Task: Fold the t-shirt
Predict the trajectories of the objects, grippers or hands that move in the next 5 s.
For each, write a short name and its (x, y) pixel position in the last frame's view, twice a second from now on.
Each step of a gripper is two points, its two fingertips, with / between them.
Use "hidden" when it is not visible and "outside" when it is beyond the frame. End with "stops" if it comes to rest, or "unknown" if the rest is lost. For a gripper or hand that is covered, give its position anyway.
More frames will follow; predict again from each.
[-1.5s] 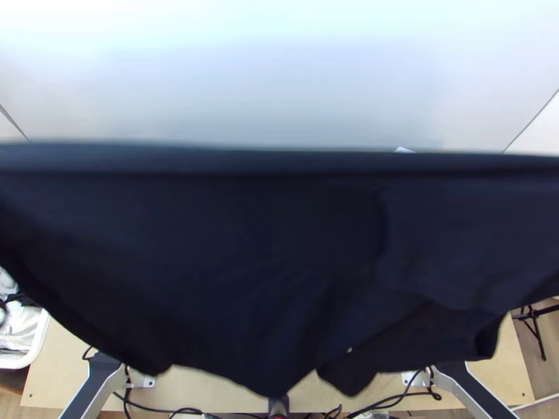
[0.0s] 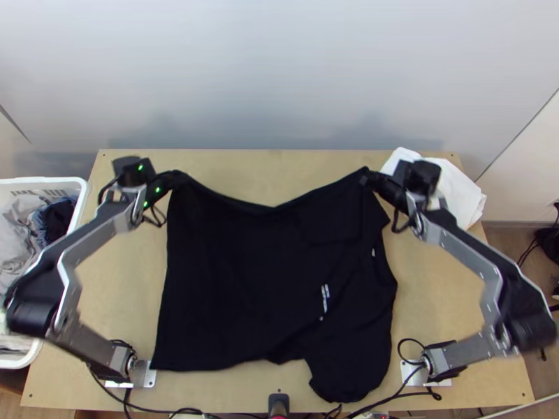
black printed t-shirt: (279, 282) (275, 268) (271, 253) (270, 251) (270, 251) (270, 251) (270, 251) (270, 251) (270, 251) (271, 246) (272, 240)
robot's left gripper: (178, 173)/(178, 173) (181, 157)/(181, 157) (164, 141)/(183, 130) (138, 161)/(165, 151) (121, 217)/(151, 212) (118, 234)/(149, 230) (113, 249)/(145, 250) (117, 292)/(145, 299) (135, 314)/(154, 319) (143, 318)/(155, 321) (144, 290)/(144, 290)
robot's right gripper: (362, 169)/(363, 169) (353, 155)/(353, 155) (348, 134)/(367, 148) (372, 202)/(396, 224) (380, 302)/(392, 308) (368, 308)/(381, 314) (364, 308)/(374, 312) (368, 308)/(369, 308) (368, 305)/(368, 305) (368, 303)/(368, 303) (373, 284)/(374, 285)

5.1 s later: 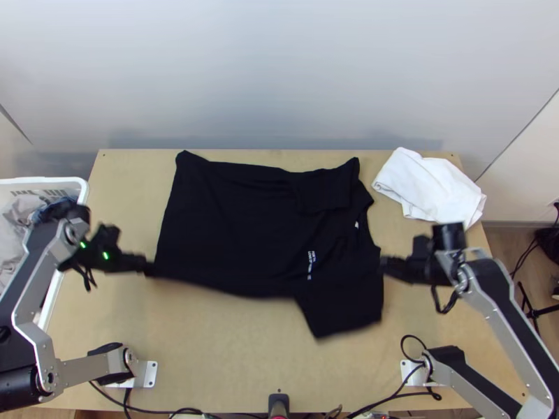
black printed t-shirt: (273, 238) (273, 163) (273, 87) (271, 178) (250, 275) (252, 286) (262, 278) (263, 265) (261, 256) (260, 256) (260, 262)
robot's left gripper: (141, 272)/(141, 272) (117, 169)/(117, 169) outside outside outside (112, 208)/(112, 208) (137, 186)/(137, 186) (151, 176)/(151, 176) (155, 167)/(155, 167) (158, 175)/(158, 175) (152, 189)/(152, 189)
robot's right gripper: (377, 272)/(377, 272) (394, 158)/(394, 158) (478, 34)/(478, 34) outside (479, 155)/(479, 155) (390, 200)/(391, 200) (377, 185)/(377, 185) (367, 169)/(367, 169) (365, 161)/(365, 161) (366, 168)/(367, 169) (368, 195)/(369, 195)

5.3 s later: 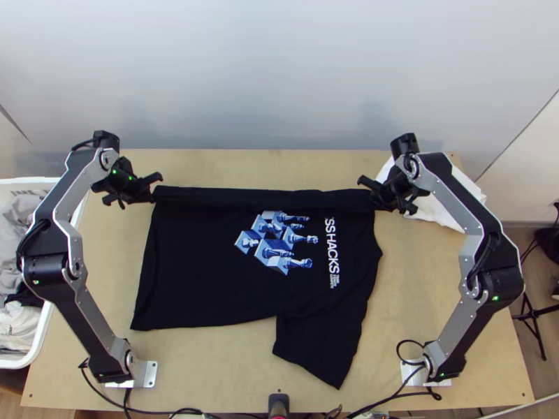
robot's left gripper: (152, 201)/(152, 201) (154, 217)/(154, 217) (140, 219)/(157, 212) (127, 219)/(147, 211) (129, 244)/(151, 234) (121, 246)/(145, 236) (116, 265)/(141, 264) (112, 310)/(134, 318) (121, 324)/(139, 334) (134, 324)/(137, 326) (135, 315)/(135, 315)
robot's right gripper: (369, 208)/(369, 208) (370, 216)/(371, 216) (365, 218)/(382, 227) (366, 254)/(395, 271) (356, 330)/(385, 338) (345, 334)/(363, 335) (354, 326)/(355, 326) (354, 322)/(354, 322) (354, 321)/(354, 321) (354, 319)/(354, 319) (358, 312)/(358, 312)

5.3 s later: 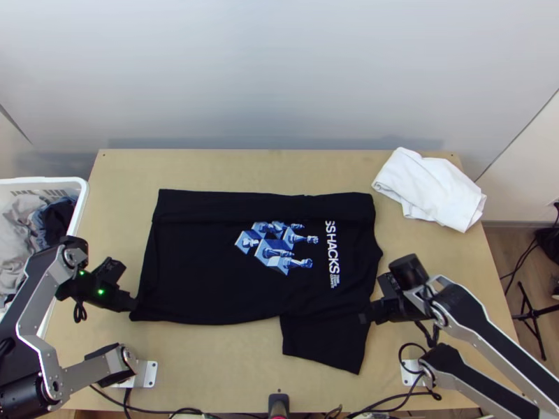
black printed t-shirt: (263, 266) (263, 258) (262, 244) (260, 230) (262, 223) (263, 223) (263, 223) (263, 223) (263, 223) (256, 221) (253, 218)
robot's left gripper: (135, 310)/(135, 310) (136, 287)/(136, 287) (130, 262)/(130, 262) (137, 214)/(137, 214) (147, 189)/(147, 189) (126, 183)/(148, 175) (125, 206)/(144, 196) (140, 219)/(158, 213) (162, 226)/(176, 223) (161, 215)/(161, 215) (108, 201)/(108, 201)
robot's right gripper: (363, 313)/(363, 313) (364, 300)/(364, 300) (367, 273)/(367, 273) (370, 221)/(370, 221) (368, 194)/(368, 194) (372, 165)/(400, 168) (397, 154)/(415, 176) (411, 142)/(411, 173) (415, 136)/(414, 168) (412, 146)/(412, 176) (403, 161)/(405, 190)

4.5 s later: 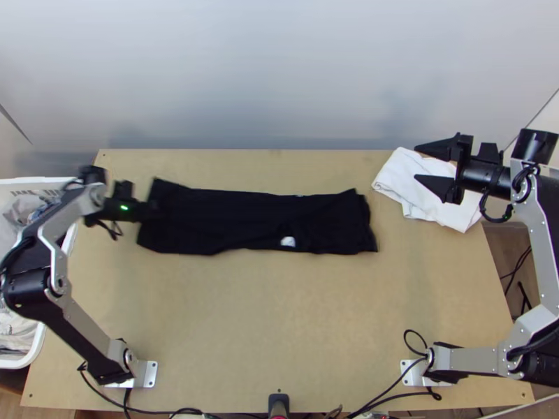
robot's left gripper: (161, 215)/(161, 215) (108, 201)/(108, 201) (187, 177)/(188, 177) (254, 184)/(254, 184) (290, 209)/(292, 209) (298, 194)/(322, 197) (257, 165)/(282, 162) (242, 159)/(266, 154) (237, 158)/(261, 153) stops
robot's right gripper: (412, 146)/(412, 176) (403, 161)/(405, 190) (398, 170)/(402, 197) (401, 169)/(405, 196) (400, 170)/(404, 196) (359, 195)/(377, 214) (317, 200)/(341, 209) (297, 210)/(321, 220) (297, 207)/(317, 219) (296, 211)/(317, 222) (272, 217)/(290, 224)

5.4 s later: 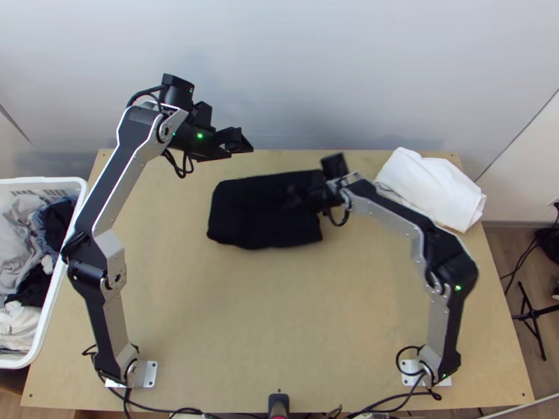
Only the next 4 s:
black printed t-shirt: (266, 210) (351, 153) (405, 137) (427, 146) (426, 163) (432, 179) (430, 180) stops
robot's left gripper: (230, 157)/(254, 151) (226, 157)/(250, 151) (225, 157)/(249, 150) (224, 156)/(248, 149) (224, 154)/(248, 147) (226, 155)/(249, 148) (221, 154)/(245, 146) (205, 145)/(228, 136) (166, 138)/(191, 127)
robot's right gripper: (282, 202)/(285, 204) (345, 134)/(345, 136) (409, 115)/(409, 118) (429, 127)/(428, 130) (437, 148)/(437, 151) (451, 161)/(456, 181) (521, 172)/(549, 192) (462, 153)/(496, 162) (463, 173)/(493, 183)

